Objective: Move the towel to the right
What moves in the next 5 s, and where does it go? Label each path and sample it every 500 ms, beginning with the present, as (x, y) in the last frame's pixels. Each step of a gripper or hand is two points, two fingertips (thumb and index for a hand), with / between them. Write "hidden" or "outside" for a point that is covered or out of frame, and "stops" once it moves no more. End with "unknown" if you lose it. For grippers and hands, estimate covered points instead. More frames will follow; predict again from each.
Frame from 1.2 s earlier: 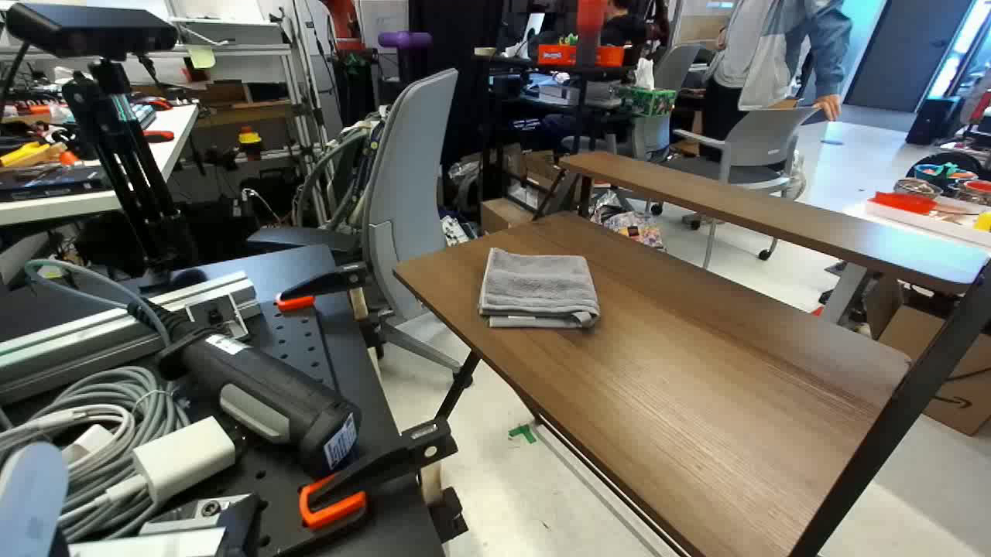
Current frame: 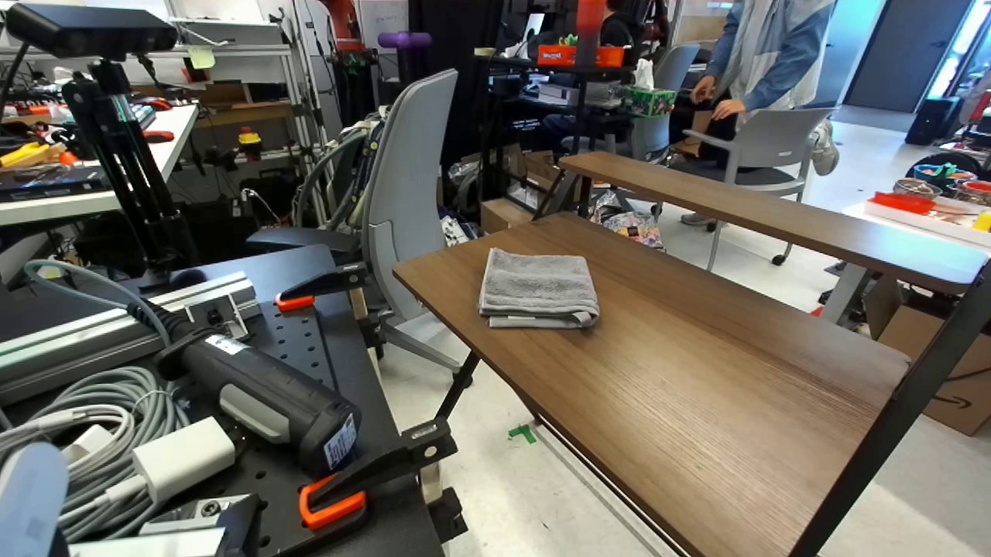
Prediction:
folded gray towel: (537, 289) (537, 289) (537, 289) (537, 289) (537, 289) (537, 289) (537, 289) (537, 289) (541, 290) (562, 299) (613, 327)
hand on the left: (709, 97)/(697, 104) (693, 121)/(681, 128) (697, 130)/(688, 139) (695, 132)/(687, 142) outside outside outside outside outside outside outside
hand on the right: (715, 108)/(714, 119) (689, 132)/(688, 144) (683, 135)/(687, 148) (682, 135)/(694, 147) (674, 134)/(684, 146) (672, 114)/(674, 126) outside outside outside outside outside
gripper: outside (506, 52)/(432, 53) (520, 163)/(466, 146) (532, 240)/(495, 217) (548, 255)/(517, 233) (572, 273)/(542, 251) (573, 274)/(543, 252) (570, 290)/(537, 268) (573, 307)/(537, 284) (596, 316)/(558, 293) (654, 352)/(609, 321)

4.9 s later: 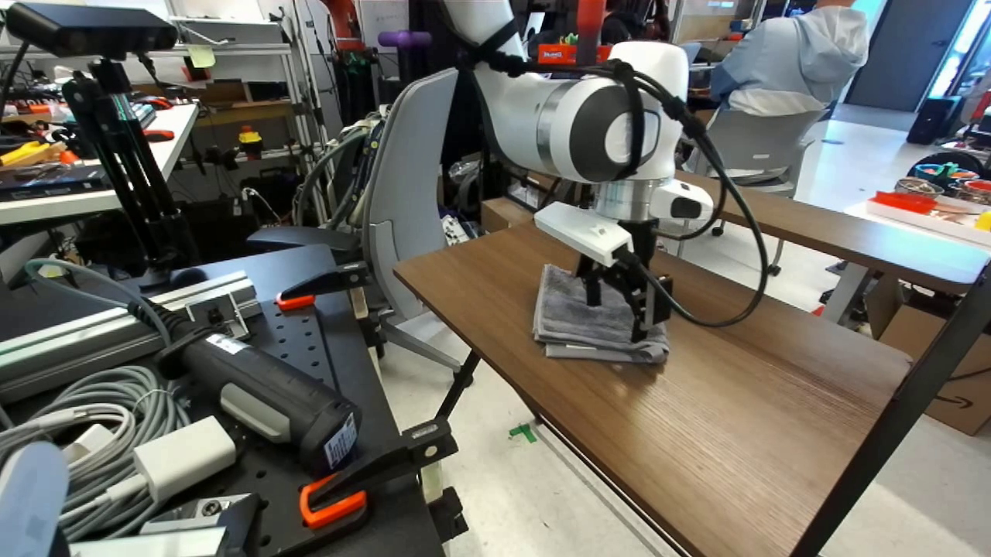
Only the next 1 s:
folded gray towel: (598, 317) (652, 354) (678, 365)
gripper: (636, 340)/(593, 312) (700, 385)/(651, 345) (728, 394)/(675, 350)

